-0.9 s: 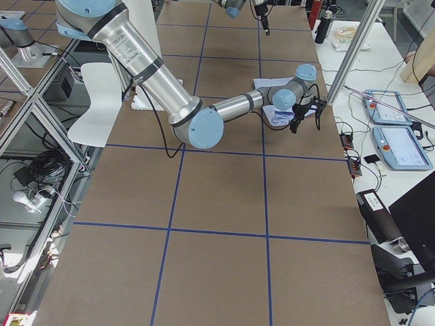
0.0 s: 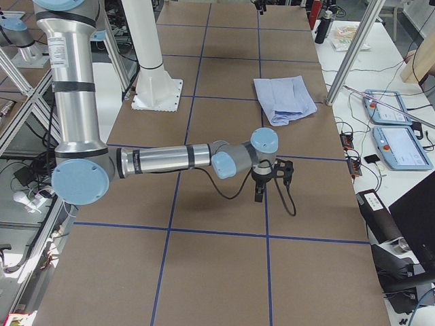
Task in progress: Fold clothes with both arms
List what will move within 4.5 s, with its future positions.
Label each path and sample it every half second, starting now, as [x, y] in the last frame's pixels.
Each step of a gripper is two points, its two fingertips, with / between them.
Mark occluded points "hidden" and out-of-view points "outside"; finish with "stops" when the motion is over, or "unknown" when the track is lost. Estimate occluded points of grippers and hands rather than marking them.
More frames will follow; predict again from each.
robot's left gripper: [266, 12]/[262, 15] [257, 3]/[254, 6] outside/[246, 3] outside/[245, 2] outside/[245, 2] outside/[245, 2] outside/[245, 3] outside outside outside
robot's right gripper: [262, 179]/[259, 199] [224, 208]/[222, 231] [221, 207]/[220, 230] [220, 209]/[220, 232] [219, 203]/[218, 226] [218, 202]/[217, 225] [217, 203]/[217, 226] [217, 204]/[216, 227] [217, 200]/[217, 223] [218, 199]/[217, 222]

